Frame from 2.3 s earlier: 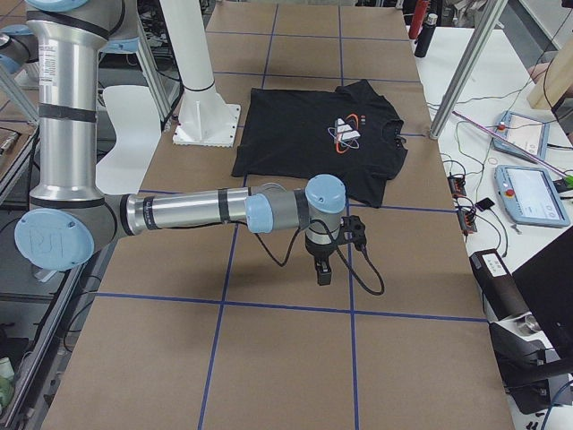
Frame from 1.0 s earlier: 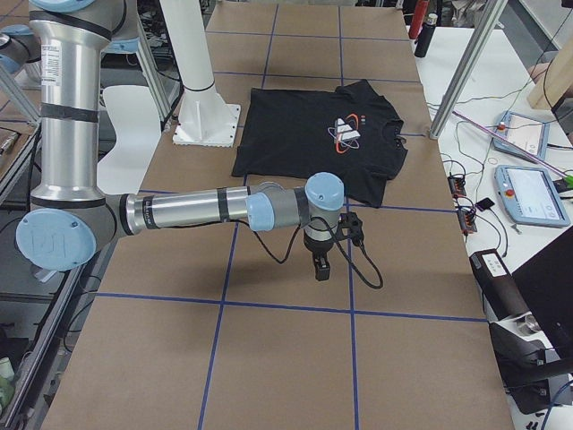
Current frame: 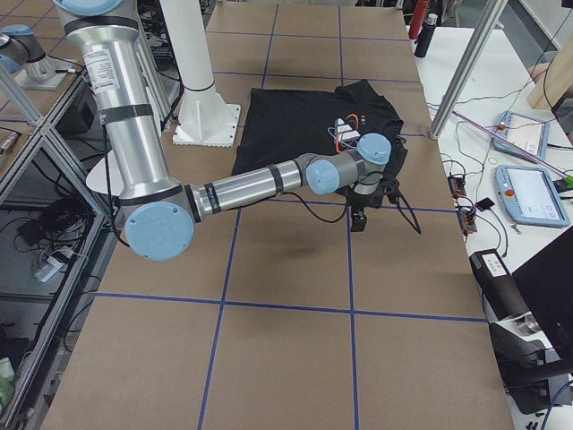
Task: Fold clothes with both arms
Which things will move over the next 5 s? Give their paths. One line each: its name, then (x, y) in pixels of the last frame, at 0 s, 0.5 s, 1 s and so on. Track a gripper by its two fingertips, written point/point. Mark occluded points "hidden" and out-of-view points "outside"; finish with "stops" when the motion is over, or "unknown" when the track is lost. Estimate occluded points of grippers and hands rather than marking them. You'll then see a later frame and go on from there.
robot's right gripper: (348, 207)/(353, 230) (376, 199)/(379, 221) (377, 196)/(379, 217) (378, 196)/(381, 213) (378, 201)/(380, 212) (377, 203)/(378, 211) (379, 204)/(379, 204) (366, 201)/(366, 201) (358, 198)/(358, 198) (361, 170)/(361, 170) (356, 150)/(356, 150)

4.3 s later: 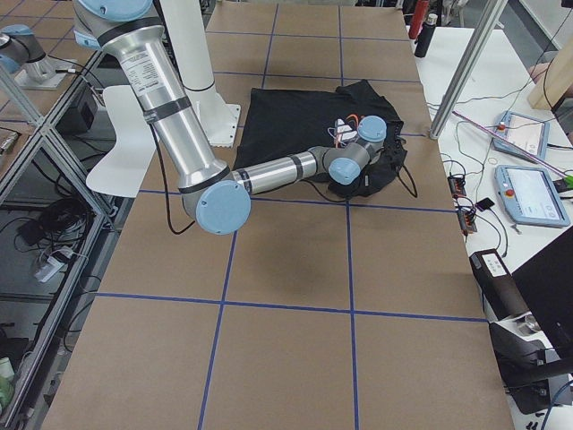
robot's left gripper: outside outside outside outside outside/(333, 7) (350, 20)/(346, 27) (358, 50)/(354, 56) (362, 63)/(358, 69) (365, 68)/(362, 74) (365, 74)/(363, 78) (364, 77)/(362, 81)
robot's right gripper: (362, 182)/(362, 182) (357, 154)/(357, 154) (359, 146)/(359, 146) (362, 145)/(362, 145) (364, 142)/(363, 146) (355, 130)/(353, 147) (334, 133)/(332, 153) (328, 136)/(326, 156) (328, 139)/(325, 159) stops

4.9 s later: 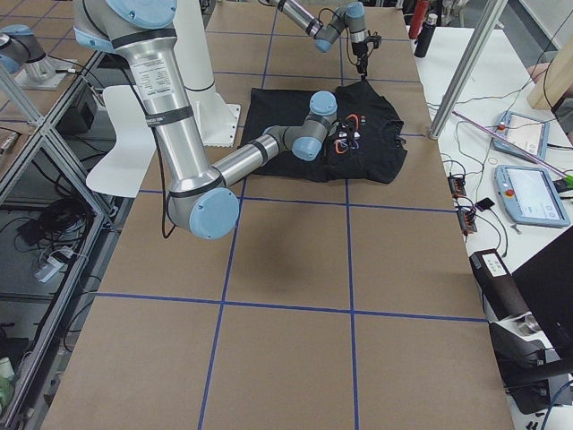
robot's left gripper: (364, 77)/(362, 80) (364, 79)/(363, 82) (365, 79)/(363, 82) (364, 79)/(364, 79) (359, 75)/(359, 75) (355, 83)/(355, 83) (363, 92)/(363, 92) (370, 96)/(370, 96) (368, 97)/(369, 97) (355, 85)/(358, 87) (347, 80)/(350, 81)
robot's right gripper: (328, 142)/(326, 162) (328, 142)/(325, 162) (327, 143)/(325, 163) (327, 143)/(325, 163) (327, 142)/(325, 162) (327, 143)/(324, 163) (326, 143)/(324, 163) (326, 144)/(324, 164) (327, 145)/(324, 165) (323, 141)/(317, 160) (291, 142)/(280, 158)

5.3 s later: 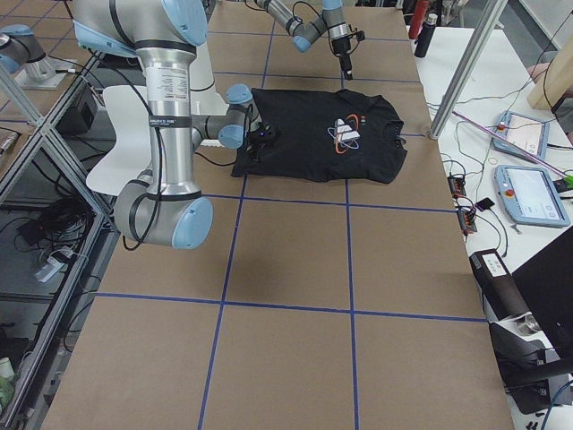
robot's left gripper: (347, 80)/(349, 81) (347, 81)/(350, 82) (347, 81)/(350, 83) (346, 82)/(349, 84) (346, 82)/(349, 84) (346, 83)/(349, 84) (346, 83)/(349, 84) (342, 80)/(346, 81) (311, 74)/(315, 74) (278, 81)/(283, 82) (259, 88)/(265, 91)
robot's right gripper: (272, 149)/(260, 162) (251, 161)/(240, 173) (244, 165)/(232, 177) (242, 167)/(231, 178) (241, 168)/(229, 179) (239, 171)/(230, 179) (235, 175)/(234, 176) (232, 170)/(232, 170) (227, 167)/(227, 167) stops

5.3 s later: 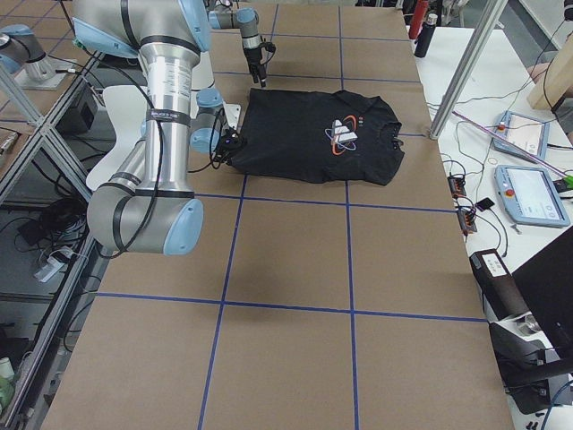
black printed T-shirt: (319, 135) (319, 135) (319, 135) (319, 135) (319, 135) (318, 135) (315, 133) (318, 132) (324, 132) (331, 132) (337, 132)
robot's left gripper: (256, 85)/(263, 88) (250, 87)/(256, 91) (249, 88)/(255, 92) (249, 89)/(254, 92) (251, 91)/(253, 92) (251, 88)/(251, 88) (247, 80)/(247, 80) (245, 72)/(245, 72) (265, 62)/(265, 62) (296, 60)/(296, 60) (328, 63)/(328, 63)
robot's right gripper: (229, 164)/(229, 165) (229, 164)/(229, 164) (229, 164)/(228, 164) (229, 164)/(229, 164) (229, 163)/(229, 164) (230, 162)/(229, 162) (228, 159)/(228, 159) (229, 155)/(229, 156) (251, 150)/(251, 150) (289, 142)/(289, 142) (320, 145)/(320, 145)

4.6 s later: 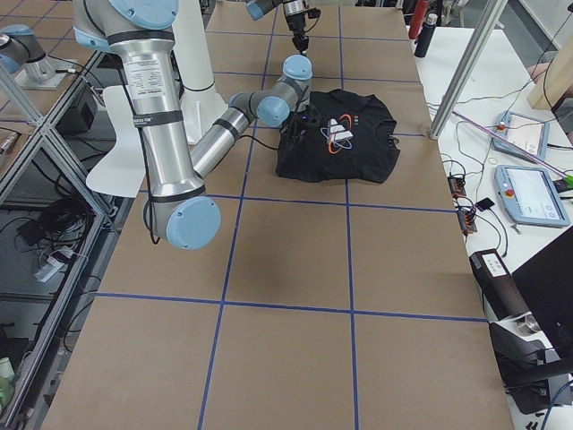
black printed T-shirt: (332, 132) (339, 132) (345, 133) (349, 134) stops
robot's left gripper: (304, 61)/(304, 61) (334, 64)/(335, 64) (354, 67)/(355, 67) (364, 72)/(364, 72) (371, 78)/(371, 78) (372, 80)/(372, 80) (372, 80)/(374, 81) (372, 77)/(376, 77) (370, 71)/(374, 71) stops
robot's right gripper: (296, 140)/(296, 141) (327, 147)/(327, 147) (352, 153)/(352, 153) (368, 162)/(368, 162) (375, 170)/(375, 170) (375, 173)/(375, 174) (379, 168)/(374, 172) (367, 153)/(359, 161) (337, 152)/(327, 162) (320, 159)/(310, 168) (316, 163)/(307, 172)

